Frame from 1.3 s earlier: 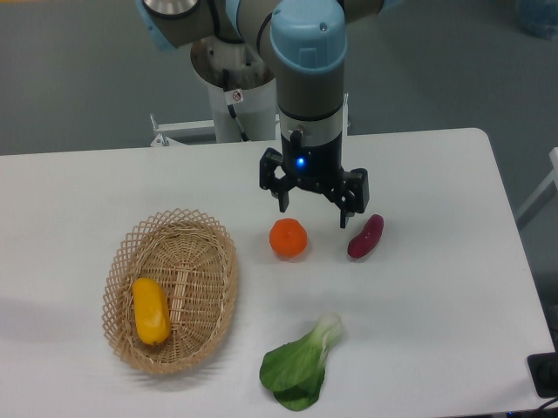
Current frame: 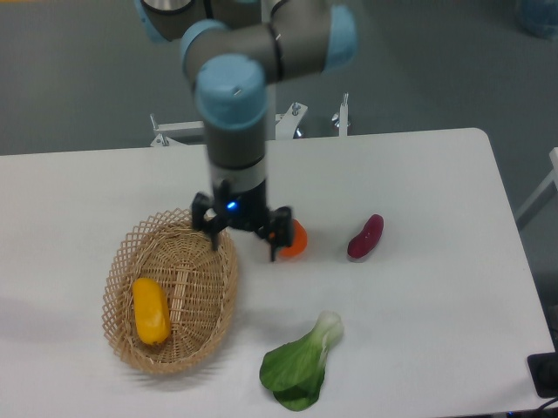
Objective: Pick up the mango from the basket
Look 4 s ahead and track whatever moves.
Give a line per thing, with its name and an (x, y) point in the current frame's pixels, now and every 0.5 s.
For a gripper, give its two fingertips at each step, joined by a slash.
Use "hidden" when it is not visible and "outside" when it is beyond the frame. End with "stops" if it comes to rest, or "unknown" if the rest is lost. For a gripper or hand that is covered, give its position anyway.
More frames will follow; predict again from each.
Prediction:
yellow mango: (151, 311) (151, 311) (151, 311) (151, 311) (152, 313) (151, 313) (175, 307) (253, 277) (338, 241)
gripper: (271, 257)/(218, 247) (213, 290)/(159, 293) (182, 318)/(130, 322) (179, 322)/(130, 325) (180, 326)/(133, 330) (168, 327)/(145, 329) (178, 320)/(154, 321) (265, 296)/(237, 296) (362, 247)/(337, 242)

